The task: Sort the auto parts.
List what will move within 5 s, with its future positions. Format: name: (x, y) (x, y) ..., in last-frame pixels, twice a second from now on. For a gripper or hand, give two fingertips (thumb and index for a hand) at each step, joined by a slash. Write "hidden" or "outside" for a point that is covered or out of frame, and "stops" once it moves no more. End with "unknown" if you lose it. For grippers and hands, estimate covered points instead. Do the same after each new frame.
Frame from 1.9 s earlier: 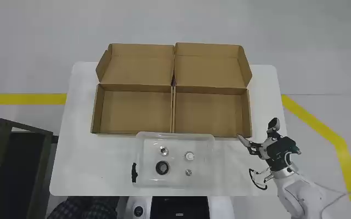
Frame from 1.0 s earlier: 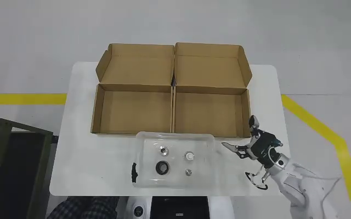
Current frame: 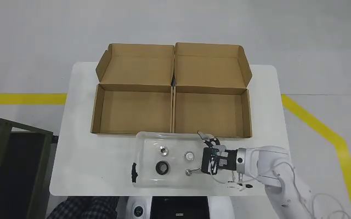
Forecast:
white spray bottle: (189, 157) (189, 157) (189, 157) (189, 157) (192, 144) (205, 126) (219, 111) (210, 110) (203, 106) (197, 100) (191, 99)
robot's right gripper: (191, 174)/(197, 133) (188, 179)/(191, 141) (185, 168)/(188, 143) (184, 161)/(185, 150) (184, 151)/(186, 139) (202, 129)/(204, 118) (219, 113)/(221, 104) (212, 113)/(215, 103) (198, 108)/(204, 100) (192, 101)/(199, 95) (186, 100)/(193, 94)

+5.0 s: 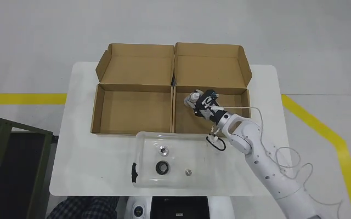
small silver-capped vial: (188, 172) (188, 172) (188, 172) (188, 172) (188, 172) (188, 172) (188, 172) (188, 172) hidden (185, 164) (185, 152)
robot's right gripper: (186, 100)/(193, 94) (183, 101)/(193, 92) (181, 106)/(201, 84) (176, 136)/(196, 101) (183, 171)/(194, 132) (188, 176)/(192, 147) (188, 181)/(189, 157) (187, 181)/(187, 163) (186, 173)/(185, 170) (183, 172)/(183, 168) (182, 155)/(183, 152)

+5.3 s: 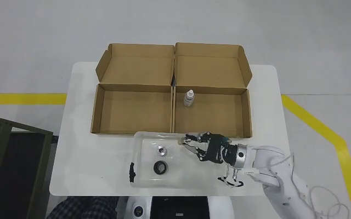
small silver-capped vial: (184, 141) (197, 117) (200, 113) (200, 113) (204, 103) (205, 100) (204, 99) (203, 100) hidden (205, 101) (205, 101)
robot's right gripper: (183, 142)/(185, 139) (197, 117)/(198, 114) (200, 114)/(201, 111) (200, 113)/(201, 110) (204, 103)/(206, 100) (204, 99)/(206, 97) (201, 99)/(203, 97) (199, 101)/(204, 96) (197, 103)/(208, 91) (187, 119)/(197, 103) (168, 152)/(173, 131)

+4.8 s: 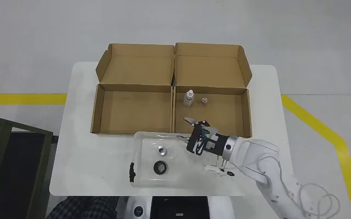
silver metal bushing: (162, 151) (162, 151) (162, 151) (162, 151) hidden hidden (157, 148) (164, 140) (181, 127) (186, 122) (183, 116)
robot's right gripper: (177, 137)/(185, 118) (162, 160)/(165, 140) (160, 160)/(161, 141) (160, 157)/(161, 140) (159, 158)/(160, 141) (158, 155)/(158, 146) (152, 154)/(154, 143) (157, 147)/(160, 134) (177, 131)/(181, 119) (184, 127)/(187, 116) (178, 121)/(183, 111)

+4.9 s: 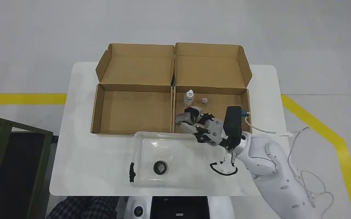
silver metal bushing: (185, 118) (175, 109) (164, 102) hidden hidden hidden hidden hidden (155, 102) stops
white handheld controller: hidden hidden hidden (27, 214) (34, 209) (39, 206) (39, 206) (32, 209) hidden hidden hidden
human hand: outside outside outside (14, 218)/(41, 206) (21, 213)/(47, 203) (26, 209)/(52, 200) (27, 208)/(52, 199) (19, 213)/(45, 202) outside outside outside
robot's right gripper: (180, 122)/(184, 112) (167, 113)/(173, 104) (158, 106)/(163, 97) (150, 103)/(155, 94) (149, 104)/(154, 95) (151, 104)/(155, 96) (150, 104)/(154, 96) (148, 106)/(153, 94) (137, 112)/(143, 96) (140, 138)/(144, 119) (149, 168)/(152, 148)

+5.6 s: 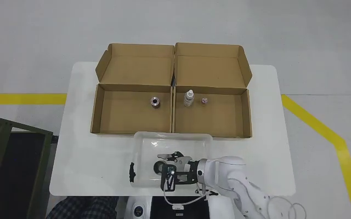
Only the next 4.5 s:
large black-rimmed metal cylinder: (160, 168) (160, 168) (160, 168) (158, 167) (157, 161) (157, 152) (160, 139) (172, 127) (178, 125) (182, 123)
robot's right gripper: (158, 174)/(160, 154) (160, 181)/(161, 157) (158, 180)/(159, 154) (155, 176)/(156, 158) (152, 172)/(154, 155) (153, 161)/(155, 143) (153, 149)/(157, 128) (167, 137)/(174, 114) (175, 135)/(182, 111) (172, 133)/(179, 110)

